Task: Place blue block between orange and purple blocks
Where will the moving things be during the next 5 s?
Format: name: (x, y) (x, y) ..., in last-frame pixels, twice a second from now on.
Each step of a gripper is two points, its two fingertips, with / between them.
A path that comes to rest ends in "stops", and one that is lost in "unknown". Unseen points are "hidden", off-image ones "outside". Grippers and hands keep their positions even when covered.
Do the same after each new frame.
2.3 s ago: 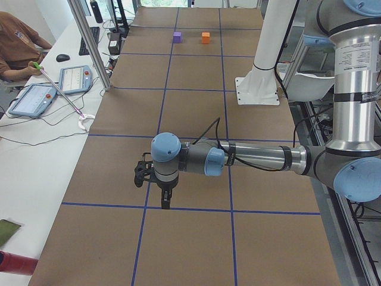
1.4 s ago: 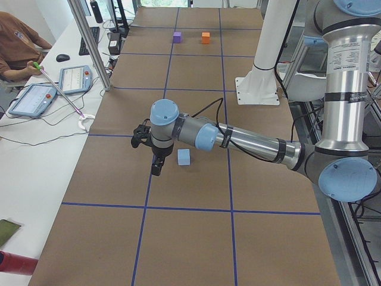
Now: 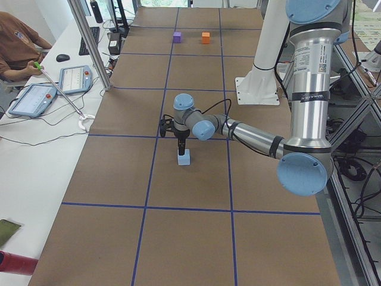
light blue block: (184, 157) (184, 157) (184, 157) (184, 157) (181, 129) (179, 102) (182, 92) (185, 84) stops
robot's left gripper: (181, 155)/(181, 141) (186, 160)/(186, 146) (185, 164)/(186, 151) (184, 163)/(185, 153) (184, 144)/(185, 136) (180, 107)/(180, 100) (184, 84)/(184, 79) (186, 88)/(186, 83) (188, 89)/(188, 80) (181, 79)/(180, 68) (174, 92)/(174, 81)
robot's right gripper: (192, 4)/(192, 0) (192, 4)/(192, 0) (192, 4)/(192, 0) (192, 4)/(192, 0) (190, 3)/outside (189, 2)/outside (188, 2)/outside (184, 1)/outside (180, 3)/(181, 1) (178, 8)/(180, 5) (184, 33)/(185, 28)

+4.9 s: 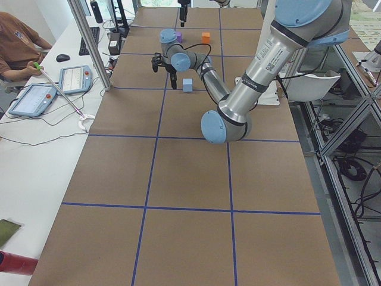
light blue block: (188, 85) hidden hidden hidden hidden hidden (185, 68) (181, 41) (181, 27) (183, 22) (185, 19)
robot's left gripper: (175, 89)/(175, 78) (171, 109)/(173, 97) (164, 130)/(168, 117) (162, 139)/(167, 126) (162, 140)/(168, 127) (162, 140)/(168, 127) (161, 147)/(168, 133) (160, 171)/(168, 155) (158, 186)/(166, 169) (163, 194)/(169, 176) (162, 193)/(169, 175)
robot's right gripper: (183, 29)/(185, 24) (188, 61)/(189, 54) (189, 80)/(190, 72) (188, 85)/(188, 77) (188, 90)/(187, 81) (187, 90)/(187, 84) (187, 73)/(187, 68) (183, 44)/(183, 40) (179, 21)/(178, 17) (182, 18)/(181, 15) (186, 21)/(186, 18)

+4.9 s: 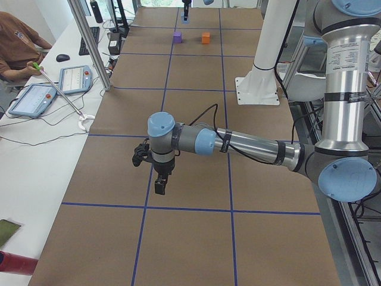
light blue block: (185, 18) (187, 25) (189, 31) (191, 37) stops
robot's left gripper: (162, 194)/(169, 175) (161, 192)/(167, 174) (160, 192)/(167, 174) (161, 193)/(168, 174) (161, 192)/(168, 174) (160, 192)/(167, 174) (160, 191)/(167, 173) (161, 192)/(168, 174) (164, 199)/(172, 181) (172, 212)/(180, 192) (173, 218)/(180, 196)
robot's right gripper: (185, 21)/(185, 17) (190, 29)/(190, 26) (192, 36)/(192, 32) (191, 39)/(191, 36) (191, 40)/(191, 36) (190, 40)/(191, 35) (190, 36)/(190, 30) (186, 17)/(186, 13) (188, 5)/(186, 1) (191, 4)/outside (192, 5)/(191, 1)

